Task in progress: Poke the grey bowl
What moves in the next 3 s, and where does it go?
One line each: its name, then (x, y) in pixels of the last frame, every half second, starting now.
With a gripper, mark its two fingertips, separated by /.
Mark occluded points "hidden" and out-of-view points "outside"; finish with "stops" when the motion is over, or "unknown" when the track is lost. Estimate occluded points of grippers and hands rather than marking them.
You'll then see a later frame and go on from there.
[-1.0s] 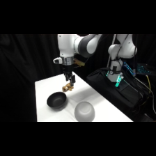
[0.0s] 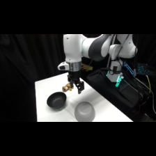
black robot gripper: (72, 88)/(79, 94) (79, 96)/(80, 97) (83, 100)/(84, 101) (85, 106)/(86, 107) (85, 109)/(86, 109) (85, 108)/(86, 109) (81, 100)/(87, 103)

